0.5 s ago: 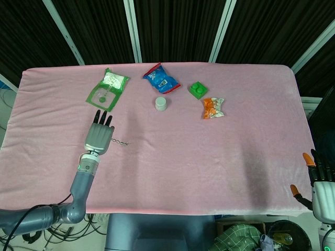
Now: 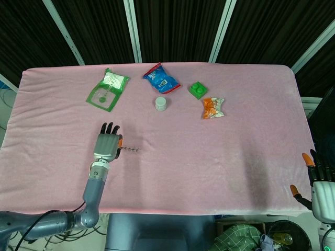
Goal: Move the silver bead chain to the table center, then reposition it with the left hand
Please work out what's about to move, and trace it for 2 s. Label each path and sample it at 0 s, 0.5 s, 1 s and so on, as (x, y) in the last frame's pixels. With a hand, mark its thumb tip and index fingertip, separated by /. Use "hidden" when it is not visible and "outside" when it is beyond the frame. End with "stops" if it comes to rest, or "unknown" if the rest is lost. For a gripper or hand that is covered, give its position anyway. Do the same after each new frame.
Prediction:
silver bead chain: (129, 149) (143, 146) (147, 150) stops
left robot hand: (120, 140)/(120, 138) (136, 138)/(136, 135) (138, 140)/(137, 139) (136, 141)/(139, 136) (129, 137)/(136, 124)

